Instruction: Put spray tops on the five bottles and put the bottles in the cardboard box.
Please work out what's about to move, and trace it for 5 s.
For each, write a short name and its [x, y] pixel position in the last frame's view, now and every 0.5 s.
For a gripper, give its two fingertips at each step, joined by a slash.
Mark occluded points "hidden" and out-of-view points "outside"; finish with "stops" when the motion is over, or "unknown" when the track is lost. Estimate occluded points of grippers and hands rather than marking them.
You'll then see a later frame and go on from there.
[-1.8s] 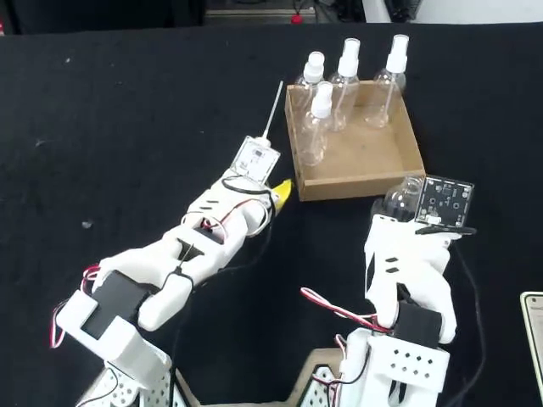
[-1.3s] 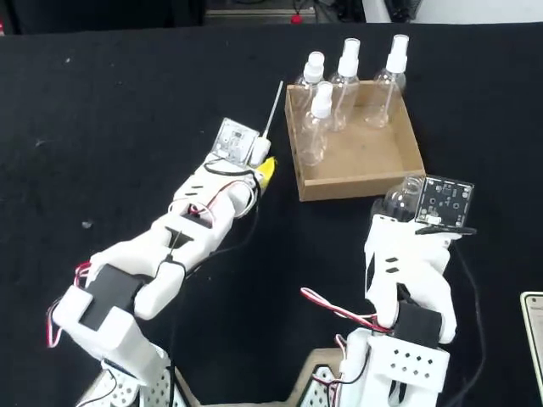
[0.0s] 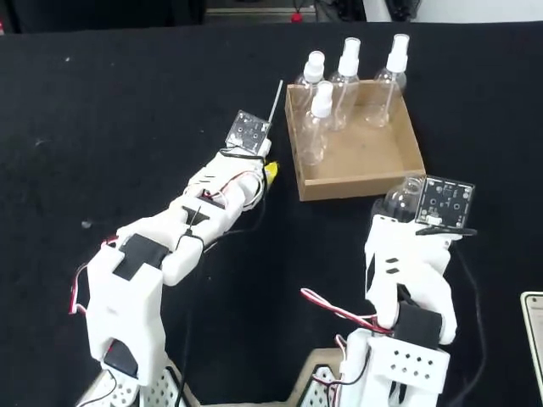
white spray top with tube: [263, 140] [250, 146] [237, 153] [189, 181] hidden hidden hidden [180, 242] [184, 240] [187, 239] [188, 242]
clear plastic bottle: [400, 206] [399, 206] [398, 207] [397, 208] [395, 213] stops
left gripper: [249, 154]/[278, 163] [235, 166]/[259, 172] [222, 177]/[240, 181] [177, 206]/[195, 214] [160, 246]/[177, 254] [154, 254]/[171, 262] [148, 253]/[165, 262] [142, 252]/[160, 261] [182, 253]/[202, 262] [194, 231]/[218, 238] [163, 205]/[191, 209]
right gripper: [381, 199]/[419, 204] [380, 200]/[418, 205] [379, 201]/[418, 206] [378, 203]/[416, 208] [376, 209]/[414, 213] stops

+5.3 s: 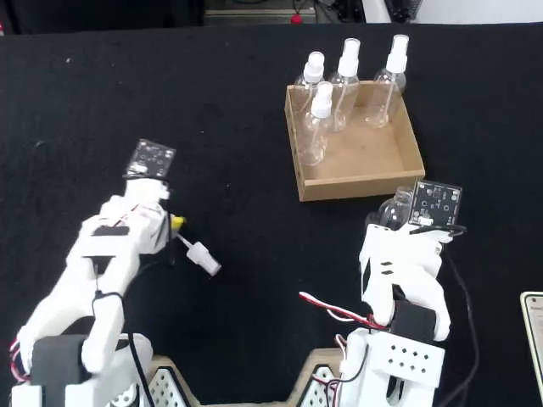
white spray top with tube: [188, 242] [184, 252] [180, 261] [178, 265] [178, 265] [178, 265] [178, 265] [176, 261] [152, 251] [132, 265] [130, 267]
left gripper: [158, 216]/[186, 220] [159, 242]/[182, 254] [161, 267]/[179, 288] [173, 272]/[184, 296] [189, 264]/[197, 294] [196, 257]/[203, 287] [197, 250]/[203, 279] [196, 246]/[203, 268] [167, 236]/[178, 249] [145, 238]/[162, 251] [143, 246]/[161, 271]

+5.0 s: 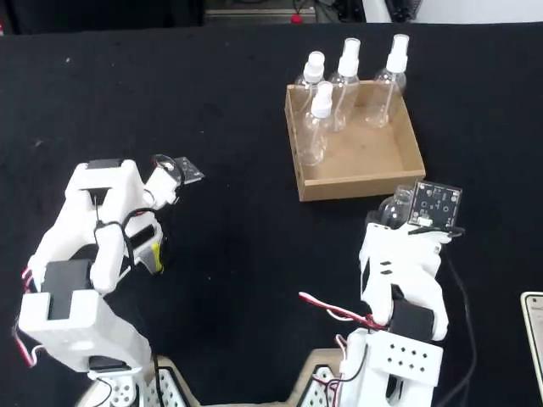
white spray top with tube: [130, 267] [129, 264] [122, 269] [158, 218] [194, 173] [208, 157] [222, 142] [247, 134] [265, 128] [266, 125] [268, 136]
clear plastic bottle: [394, 215] [394, 215] [393, 218] [366, 212] [332, 206] [304, 204] [277, 202] [277, 202] [277, 202] [277, 203] [278, 209]
left gripper: [143, 246]/[161, 271] [143, 246]/[158, 262] [141, 246]/[156, 260] [166, 204]/[186, 213] [190, 163]/[217, 170] [200, 141]/[236, 149] [210, 120]/[255, 128] [236, 114]/[277, 122] [256, 108]/[291, 116] [257, 105]/[292, 114] [258, 107]/[295, 117]
right gripper: [375, 211]/[413, 215] [375, 211]/[413, 215] [373, 215]/[412, 218] [344, 209]/[385, 209] [309, 203]/[350, 197] [280, 201]/[321, 190] [251, 199]/[293, 182] stops

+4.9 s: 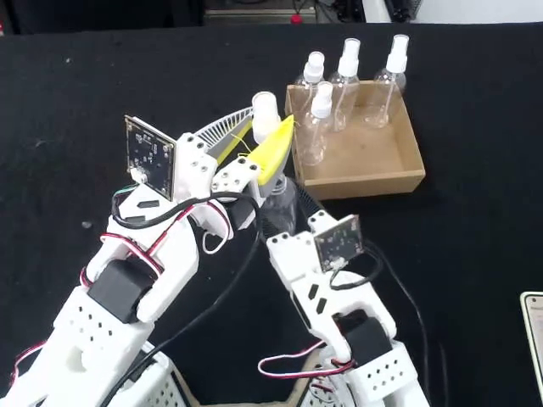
white spray top with tube: [267, 126] [273, 175] [359, 164] [478, 168] [515, 170] [517, 171] [514, 178] [514, 183] [519, 189] [522, 198] [522, 201]
clear plastic bottle: [278, 209] [279, 210] [352, 203] [454, 203] [491, 201] [495, 199] [493, 203] [493, 207] [496, 214] [497, 221] [496, 224]
left gripper: [258, 106]/[294, 115] [260, 110]/[303, 125] [197, 138]/[236, 145] [160, 165]/[196, 166] [174, 174]/[208, 175] [183, 177]/[217, 180] stops
right gripper: [254, 197]/[294, 180] [255, 197]/[294, 181] [332, 177]/[377, 176] [439, 171]/[482, 188] [479, 168]/[517, 190] [486, 167]/[520, 188] [485, 174]/[517, 195] [485, 179]/[516, 200] [491, 185]/[524, 209] [494, 190]/[535, 225] [495, 189]/[538, 230]

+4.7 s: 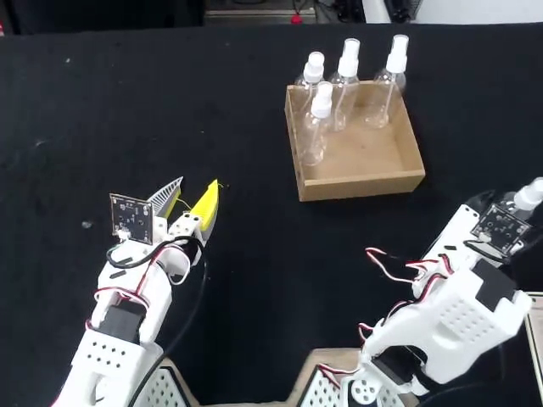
white spray top with tube: [522, 201] [522, 201] [522, 201] [522, 201] [521, 200] [517, 189] [508, 162] [476, 129] [411, 84] [397, 72] [471, 103]
clear plastic bottle: [496, 224] [496, 224] [496, 224] [496, 224] [496, 223] [492, 212] [486, 185] [461, 156] [408, 121] [397, 111] [425, 146]
right gripper: [494, 191]/[540, 232] [496, 187]/[537, 228] [501, 182]/[536, 223] [505, 178]/[533, 216] [503, 181]/[527, 211] [493, 175]/[520, 198] [478, 152]/[512, 171] [447, 126]/[485, 139] [394, 94]/[429, 99] [384, 85]/[418, 88] [439, 117]/[473, 126]

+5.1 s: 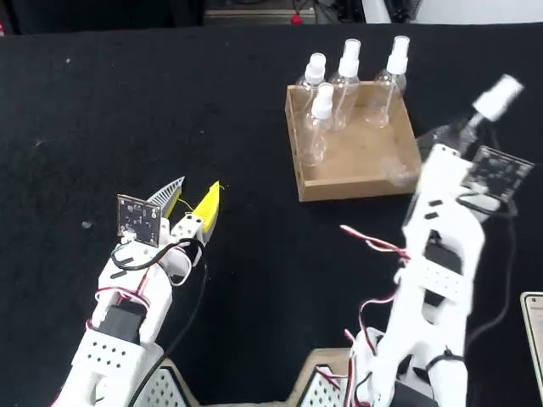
white spray top with tube: [486, 109] hidden hidden [519, 223] [519, 223] [519, 223] [519, 223] [519, 223] [519, 223] [519, 223] hidden
clear plastic bottle: [431, 153] [438, 232] [453, 275] [452, 279] [445, 274] [439, 260] [427, 251] [417, 253] [420, 258] [427, 256] [454, 248]
right gripper: [450, 124]/[484, 134] [511, 151]/[531, 161] [479, 229]/[506, 242] [473, 257]/[498, 281] [461, 247]/[488, 282] [453, 237]/[481, 269] [433, 227]/[470, 250] [427, 226]/[461, 253] [429, 232]/[458, 261] [432, 232]/[459, 258] [443, 231]/[479, 242]

